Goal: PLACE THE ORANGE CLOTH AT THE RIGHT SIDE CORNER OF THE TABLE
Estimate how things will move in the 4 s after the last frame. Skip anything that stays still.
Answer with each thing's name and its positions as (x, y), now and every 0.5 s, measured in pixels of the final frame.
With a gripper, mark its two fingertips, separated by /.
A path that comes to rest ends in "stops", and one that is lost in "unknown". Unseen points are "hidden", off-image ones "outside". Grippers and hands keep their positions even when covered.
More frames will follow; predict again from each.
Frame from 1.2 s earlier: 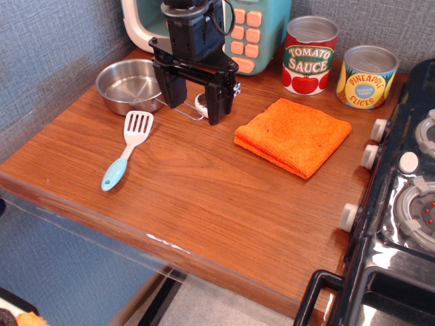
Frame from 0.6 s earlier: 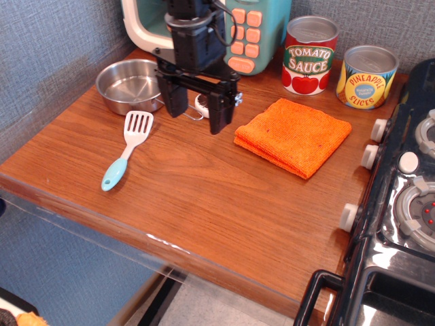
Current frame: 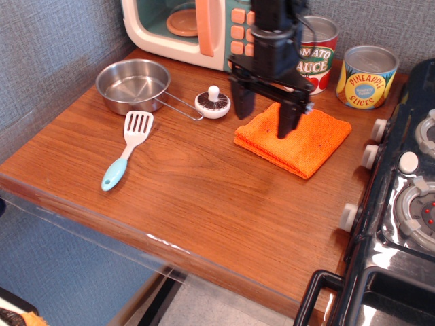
orange folded cloth: (293, 137) (293, 137) (292, 138) (278, 166) (263, 193) (255, 213) (253, 221) stops
black robot gripper: (243, 117)/(283, 137) (262, 120)/(304, 135) (262, 127)/(301, 142) (247, 150)/(287, 170) (232, 173)/(273, 197) (223, 192)/(264, 219) (229, 179)/(273, 206) (235, 151)/(281, 176) (229, 145)/(275, 168)

